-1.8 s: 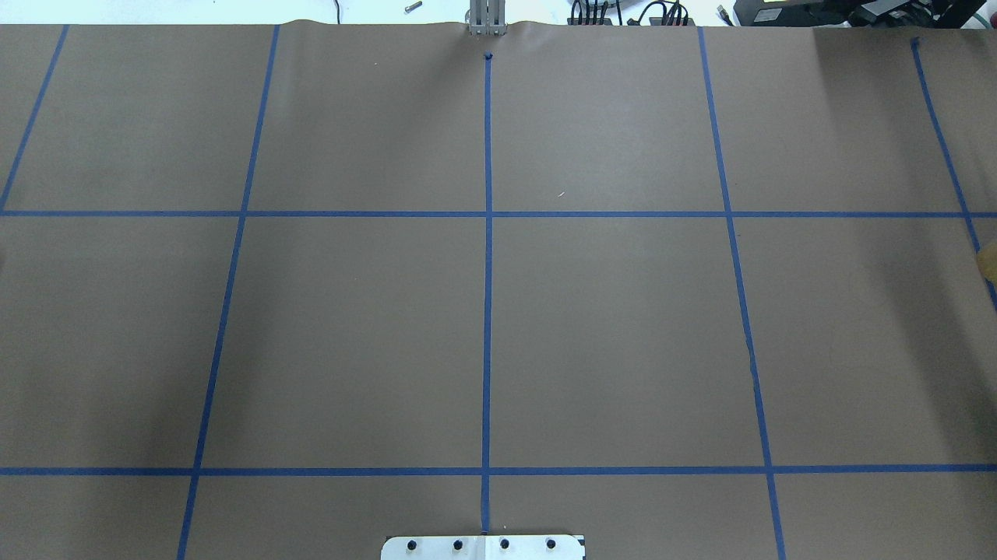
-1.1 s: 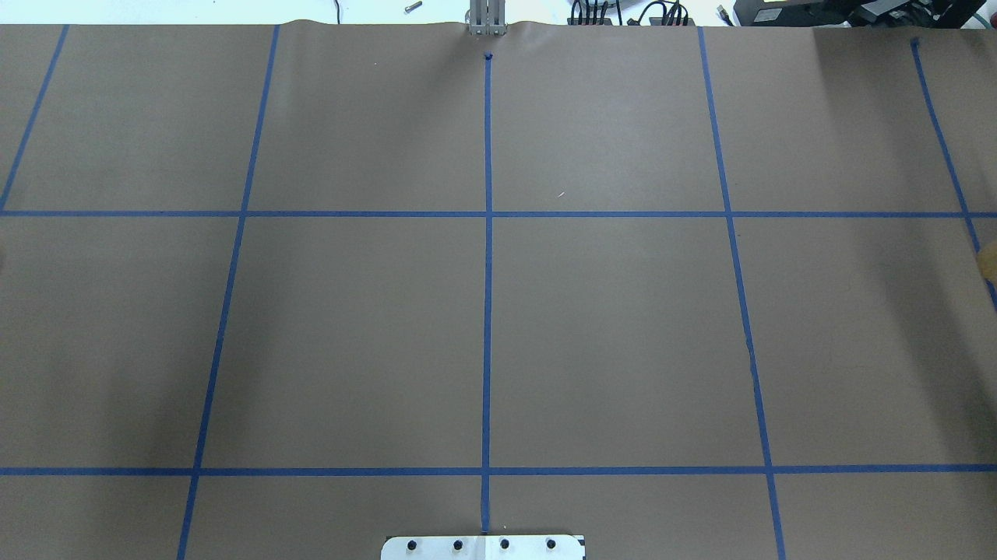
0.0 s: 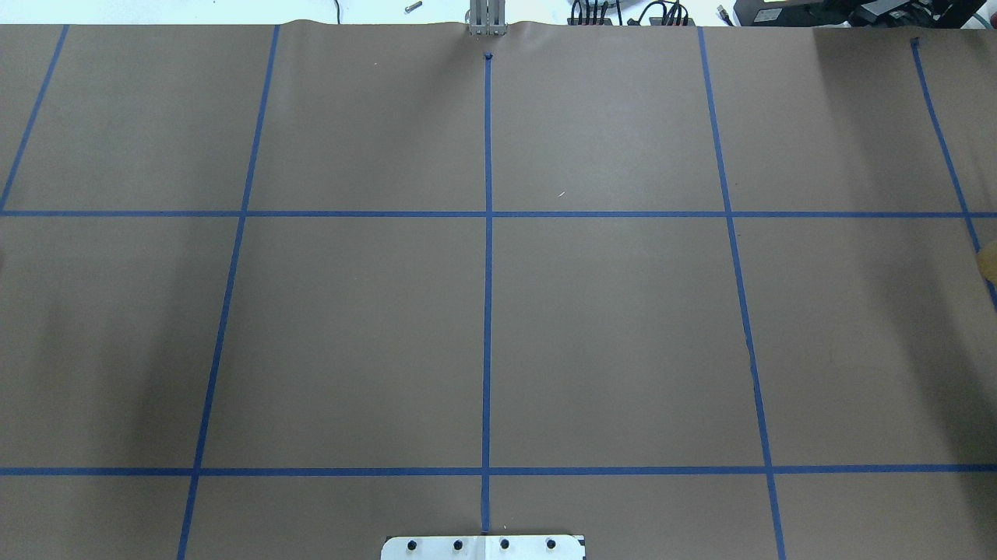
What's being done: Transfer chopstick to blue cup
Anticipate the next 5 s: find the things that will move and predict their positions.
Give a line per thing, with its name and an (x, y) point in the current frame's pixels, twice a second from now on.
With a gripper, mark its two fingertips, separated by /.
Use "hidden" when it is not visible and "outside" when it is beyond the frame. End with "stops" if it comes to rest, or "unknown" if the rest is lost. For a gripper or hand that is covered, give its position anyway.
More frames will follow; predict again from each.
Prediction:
blue cup: hidden hidden hidden hidden hidden hidden hidden (130, 179) (286, 232) (442, 284) (485, 306)
robot's left gripper: outside outside outside outside outside outside outside (195, 171)/(198, 171) (384, 231)/(388, 230) (502, 284)/(505, 283) (511, 306)/(514, 305)
robot's right gripper: outside (921, 236)/(981, 235) (911, 240)/(970, 239) (909, 241)/(969, 240) (906, 240)/(965, 239) (904, 240)/(964, 239) (903, 240)/(963, 239) (903, 241)/(962, 240) (901, 241)/(960, 240) (898, 242)/(957, 241) (894, 240)/(952, 238)

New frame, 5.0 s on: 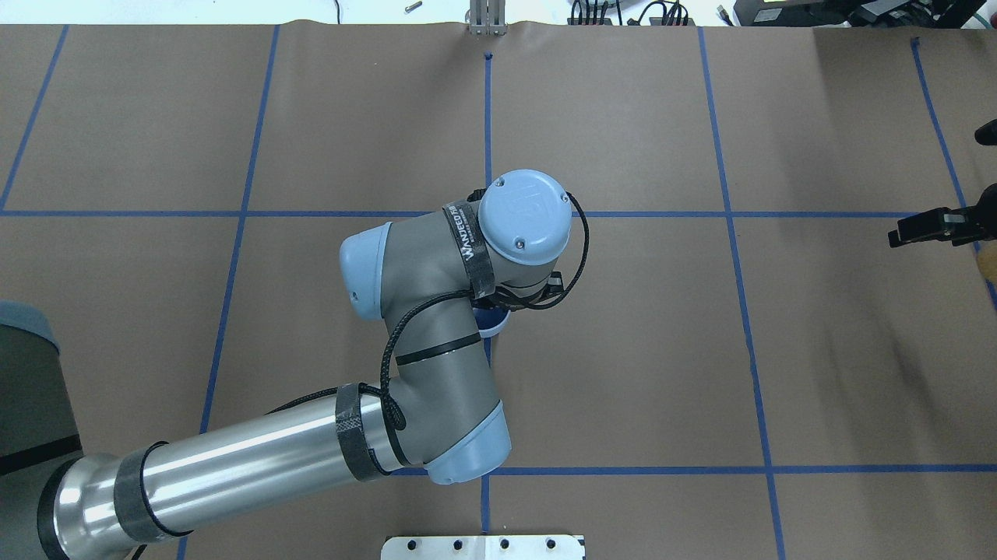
robot's left gripper: (511, 306)/(514, 306) (511, 303)/(530, 301) (431, 241)/(500, 237) (208, 140)/(274, 154) outside/(41, 114) outside outside outside stops
robot's right gripper: (894, 239)/(952, 238) (893, 238)/(951, 237) (891, 236)/(949, 234) (918, 228)/(976, 222) (995, 205)/outside outside outside outside outside outside outside

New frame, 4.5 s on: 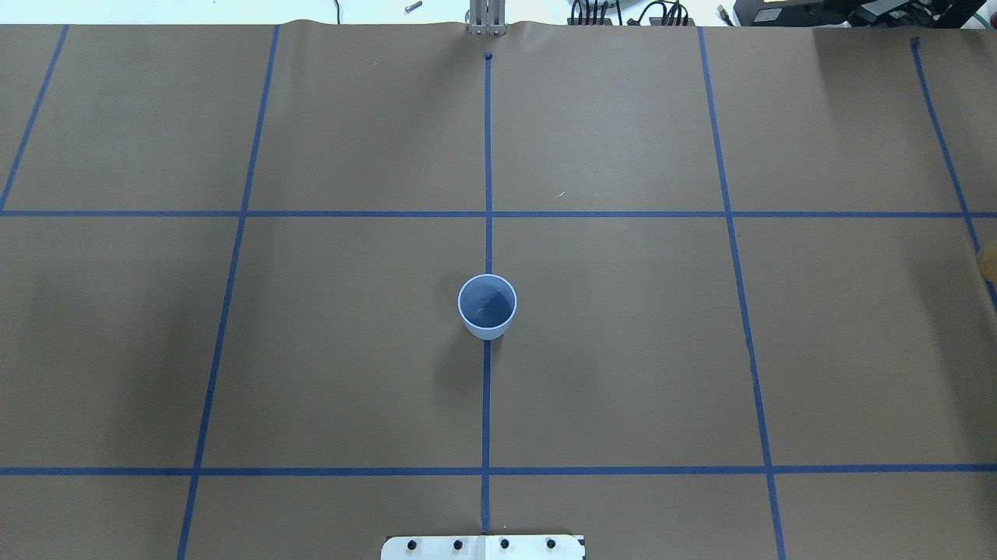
pink chopstick: hidden hidden hidden hidden hidden (675, 140) (628, 164) (542, 209) (525, 246) (516, 264) (508, 277)
robot's right gripper: outside outside outside outside outside (804, 58)/(810, 60) (631, 100)/(637, 104) (569, 150)/(574, 153) (552, 188)/(558, 191) (540, 215)/(546, 219) (520, 219)/(544, 231)

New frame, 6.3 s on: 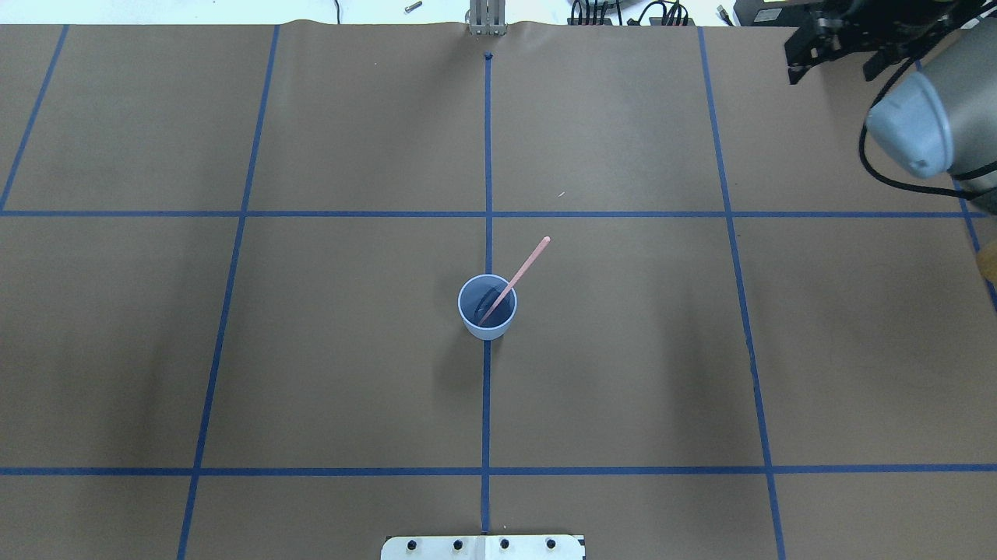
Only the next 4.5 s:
robot's right gripper: (795, 79)/(865, 75) (974, 135)/outside outside outside stops

